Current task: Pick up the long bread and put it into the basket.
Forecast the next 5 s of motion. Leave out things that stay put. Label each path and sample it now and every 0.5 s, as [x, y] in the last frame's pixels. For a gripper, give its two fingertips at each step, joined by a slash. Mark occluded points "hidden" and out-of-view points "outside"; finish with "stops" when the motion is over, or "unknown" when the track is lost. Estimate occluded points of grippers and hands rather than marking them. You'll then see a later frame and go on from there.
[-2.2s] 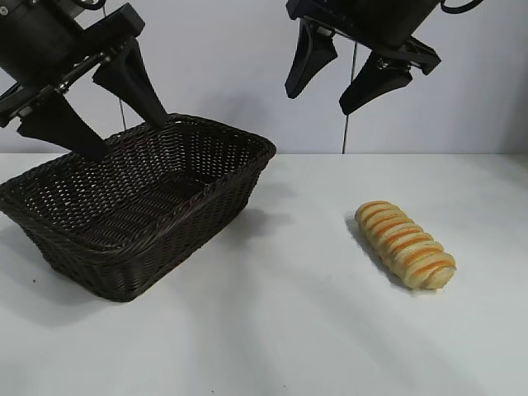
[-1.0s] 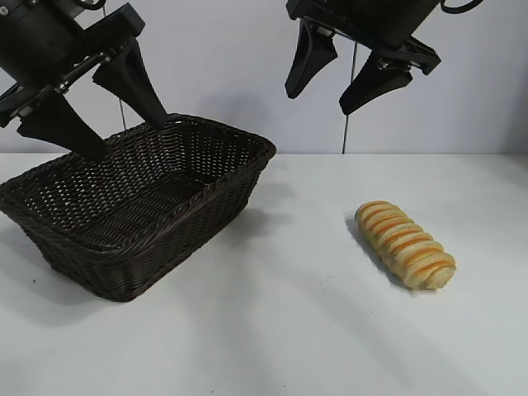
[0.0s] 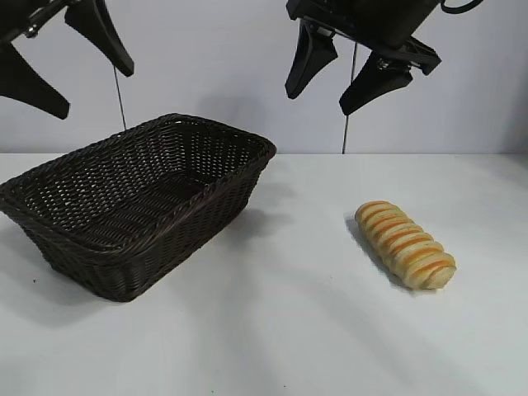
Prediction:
dark wicker basket: [137, 205] [137, 205] [137, 205] [137, 205] [137, 205] [137, 205] [150, 205] [174, 200] [185, 190] [184, 202] [207, 208]
left gripper: [65, 115]/[130, 73] [0, 142]/[61, 115] [0, 198]/[54, 162] [1, 218]/[63, 173] [25, 266]/[85, 215] [43, 268]/[67, 234] [55, 252]/[66, 230] [63, 232]/[75, 212] [65, 216]/[79, 204] [63, 213]/[81, 206] [98, 207]/[114, 201]

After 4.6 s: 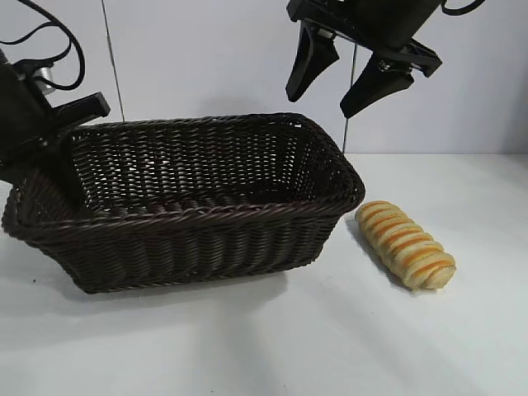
dark wicker basket: [185, 202] [213, 209] [210, 232] stops
left gripper: [65, 213]/[84, 207] [106, 205]/[121, 200] [106, 224]/[122, 221] [87, 198]/[121, 191] [69, 172]/[121, 160] [62, 127]/[121, 106] [81, 141]/[138, 109] [90, 156]/[147, 121] stops
right gripper: [291, 100]/[346, 116] [291, 100]/[346, 116] [291, 100]/[346, 116] [291, 100]/[346, 116] [291, 100]/[346, 116] [292, 103]/[347, 119] [295, 108]/[350, 123] [324, 115]/[380, 128] [366, 124]/[422, 133] [394, 149]/[449, 153] [386, 211]/[438, 211]

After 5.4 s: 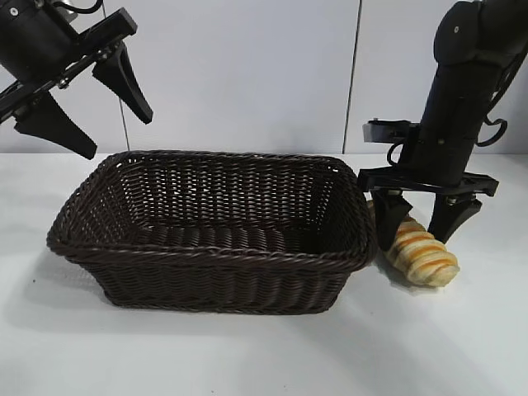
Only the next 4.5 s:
long striped bread: [410, 243] [411, 195] [412, 146] [380, 129] [305, 152] [260, 180] [257, 211] [264, 232] [266, 236] [266, 236]
right gripper: [384, 248]/[432, 245] [392, 199]/[435, 194] [399, 150]/[437, 143] [371, 133]/[406, 125] [298, 158]/[332, 149] [253, 187]/[287, 177] [248, 204]/[287, 196] [253, 169]/[312, 172] [264, 145]/[326, 156] [277, 125]/[337, 141]

